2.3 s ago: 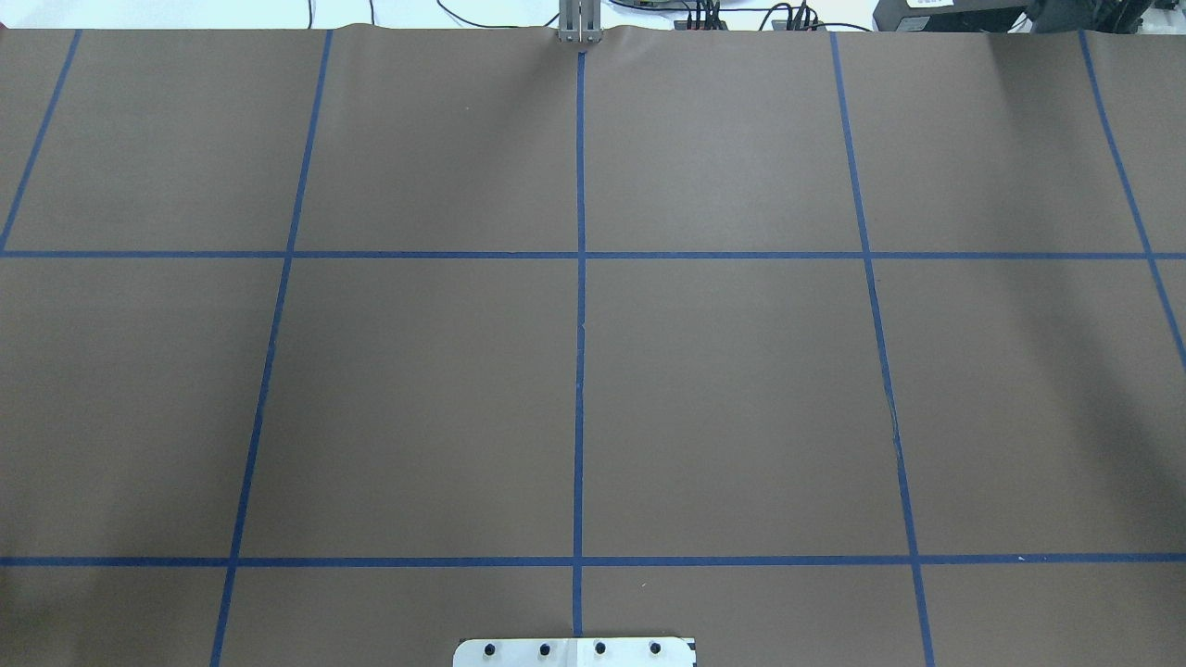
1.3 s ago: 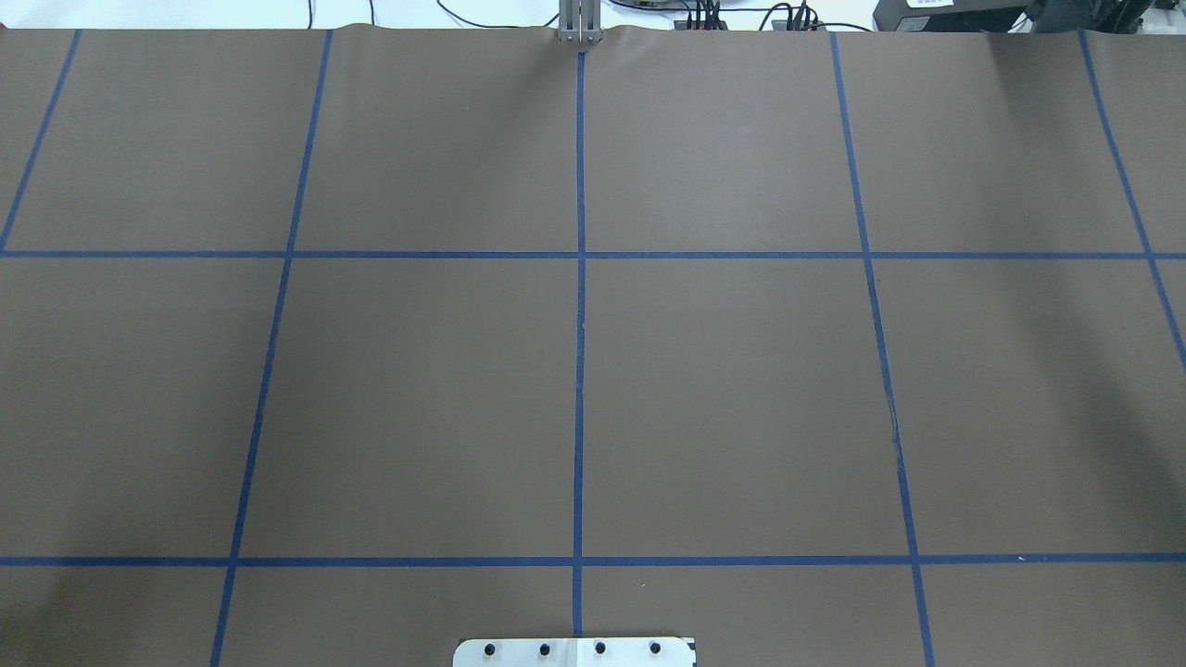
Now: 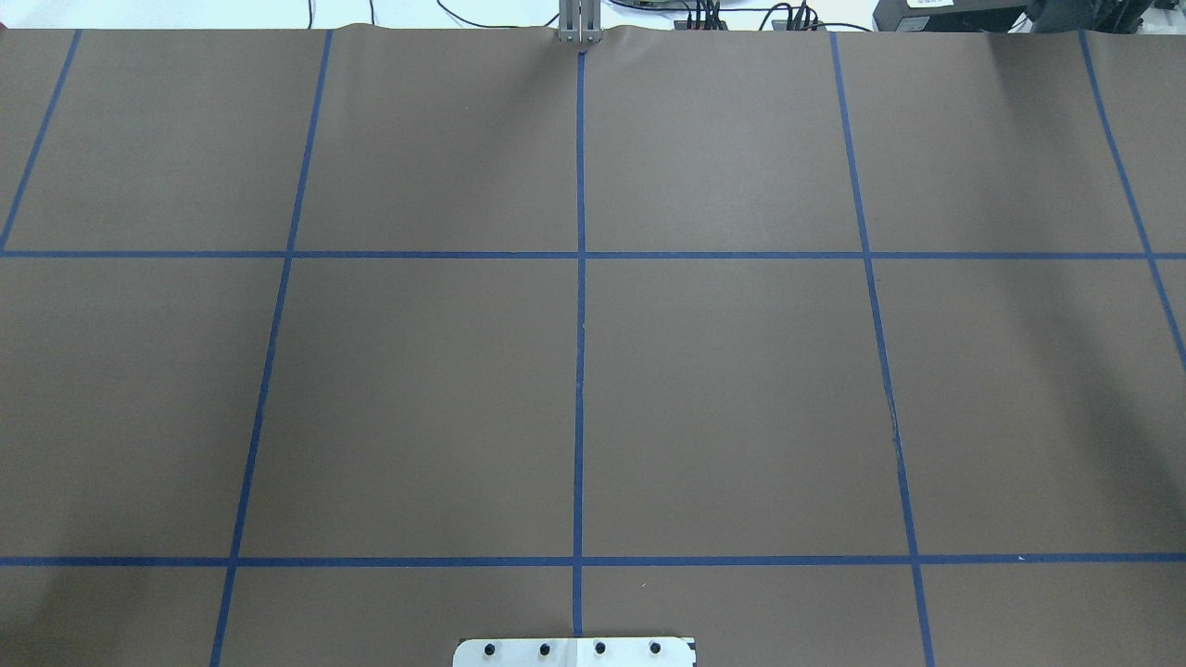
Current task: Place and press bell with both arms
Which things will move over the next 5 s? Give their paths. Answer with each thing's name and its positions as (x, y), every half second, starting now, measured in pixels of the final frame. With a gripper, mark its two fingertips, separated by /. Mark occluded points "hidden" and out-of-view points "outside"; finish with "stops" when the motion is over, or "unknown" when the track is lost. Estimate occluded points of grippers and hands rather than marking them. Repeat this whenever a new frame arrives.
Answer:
light blue call bell: hidden hidden hidden hidden hidden hidden hidden (13, 595) (132, 465) (264, 345) (379, 254)
robot's left gripper: outside outside outside outside outside outside outside outside (103, 468)/(169, 444) (237, 316)/(300, 308) (356, 242)/(410, 243)

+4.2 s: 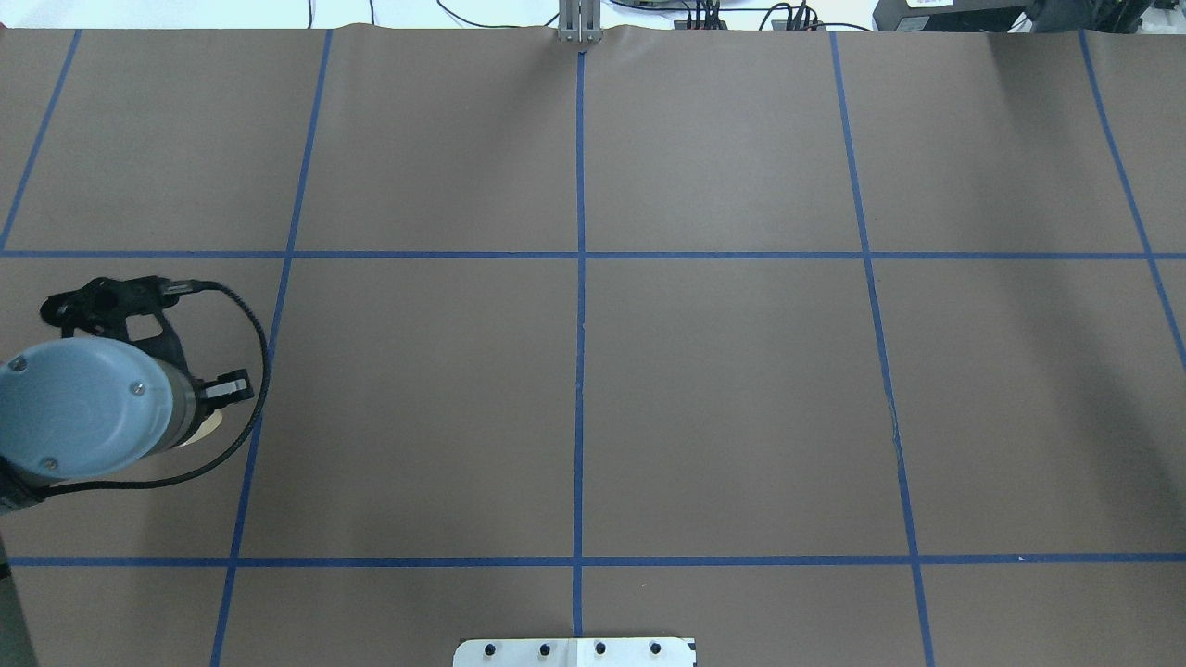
light blue call bell: (183, 409) (302, 314) (404, 246) (491, 232) (556, 237) (578, 249) (581, 258) (585, 267) (587, 276) stops
robot's left gripper: (150, 413)/(214, 396) (276, 282)/(336, 278) (382, 230)/(434, 232) (473, 210)/(518, 220) (537, 219)/(579, 230) (563, 233)/(604, 245) (566, 241)/(606, 252) (565, 244)/(604, 255) (567, 247)/(621, 263) (568, 225)/(628, 241) (514, 158)/(575, 172)
robot's right gripper: outside outside outside outside outside outside outside outside outside outside (1107, 169)/(1175, 170)

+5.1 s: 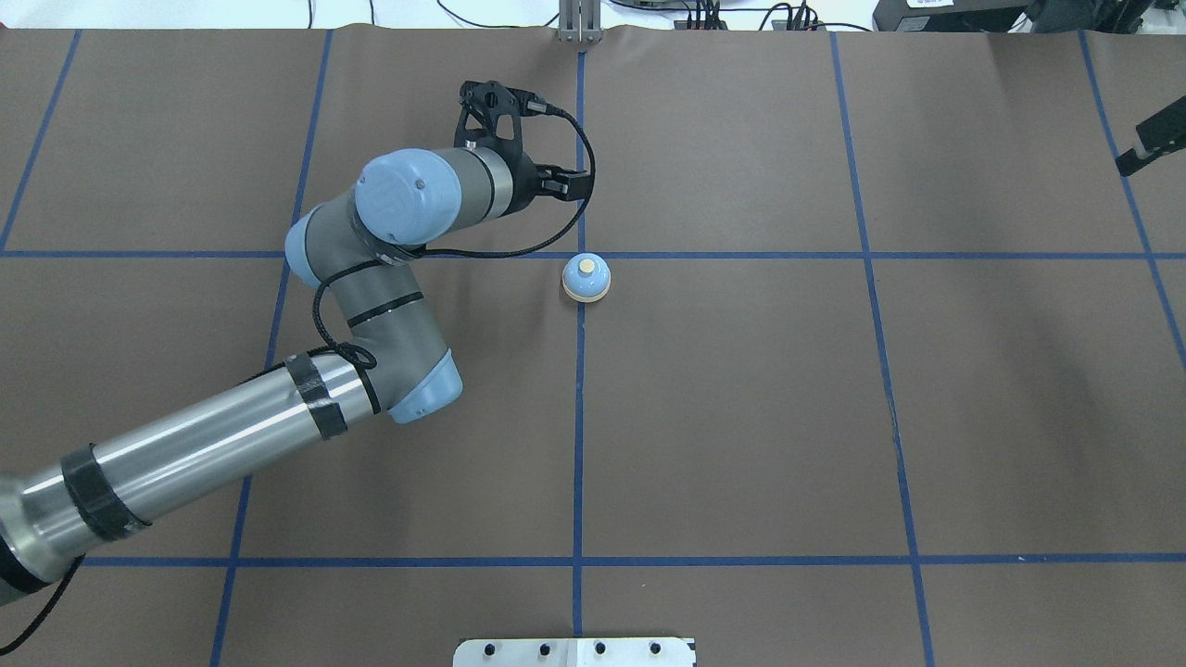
robot's left gripper: (497, 145)/(558, 158) (375, 103)/(439, 115) (184, 93)/(251, 114) (43, 95)/(115, 126) (2, 108)/(74, 141) outside/(69, 145) outside/(69, 143) outside/(69, 143) outside/(68, 145) outside/(68, 145) outside/(49, 163)
robot's right gripper: (1073, 160)/(1142, 162) (872, 146)/(945, 156) (712, 184)/(751, 191) (636, 206)/(636, 206) (599, 236)/(599, 236) (599, 259)/(599, 259) (596, 259)/(596, 259) (592, 262)/(592, 262) (595, 267)/(595, 267) (588, 260)/(588, 260) (625, 225)/(628, 225)

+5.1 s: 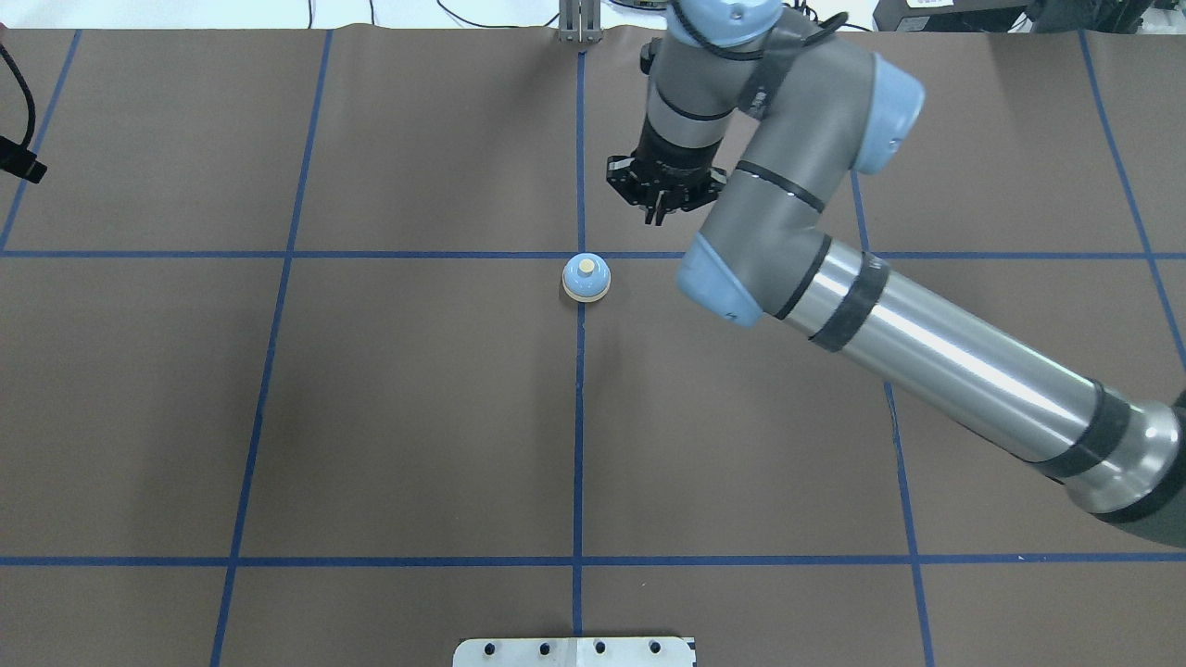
robot's left gripper: outside/(35, 173) outside outside outside outside outside stops
robot's right gripper: (653, 218)/(660, 219) (853, 202)/(905, 201) (1092, 222)/(1162, 211) outside outside outside outside outside outside stops

